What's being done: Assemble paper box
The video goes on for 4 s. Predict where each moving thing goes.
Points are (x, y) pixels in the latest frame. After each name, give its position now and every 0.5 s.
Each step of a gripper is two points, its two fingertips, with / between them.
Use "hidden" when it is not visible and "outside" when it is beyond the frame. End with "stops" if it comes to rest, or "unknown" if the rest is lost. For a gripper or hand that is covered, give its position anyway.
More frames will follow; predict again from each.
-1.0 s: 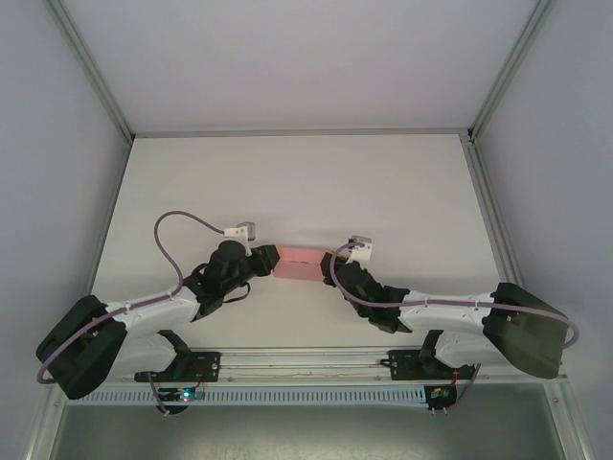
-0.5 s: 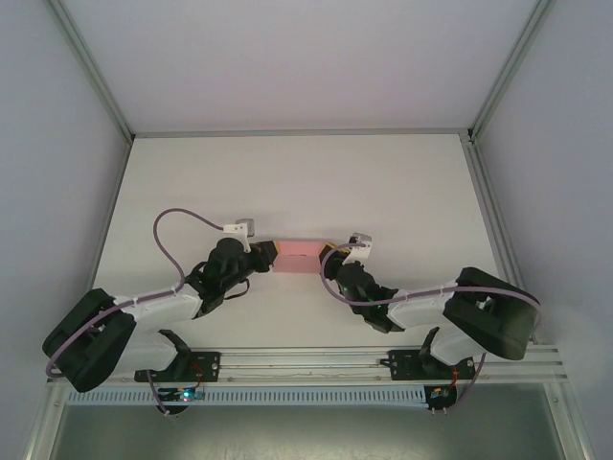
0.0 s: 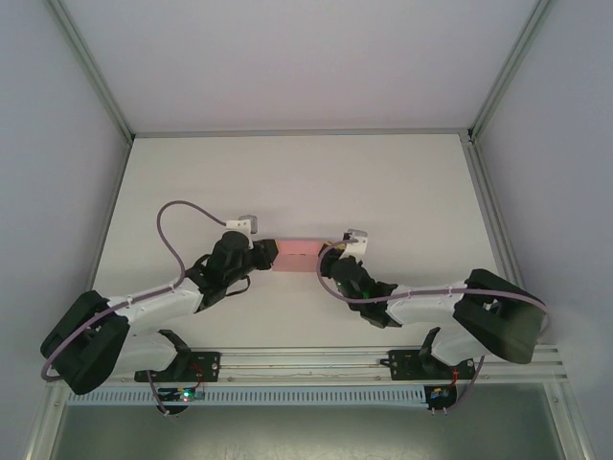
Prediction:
pink paper box: (298, 255) (300, 260) hidden hidden hidden (311, 241) stops
robot's left gripper: (272, 242)/(276, 241) (249, 241)/(279, 236) (205, 217)/(236, 202) (187, 241)/(219, 225) (179, 245)/(212, 229) (180, 248)/(212, 232) (180, 248)/(213, 232) (160, 222)/(193, 209) (174, 219)/(207, 214)
robot's right gripper: (323, 246)/(326, 246) (323, 241)/(340, 243) (297, 243)/(317, 212) (298, 271)/(293, 240) (303, 242)/(301, 229) (310, 240)/(309, 224) (306, 269)/(308, 235) (404, 220)/(441, 221) (398, 217)/(432, 217)

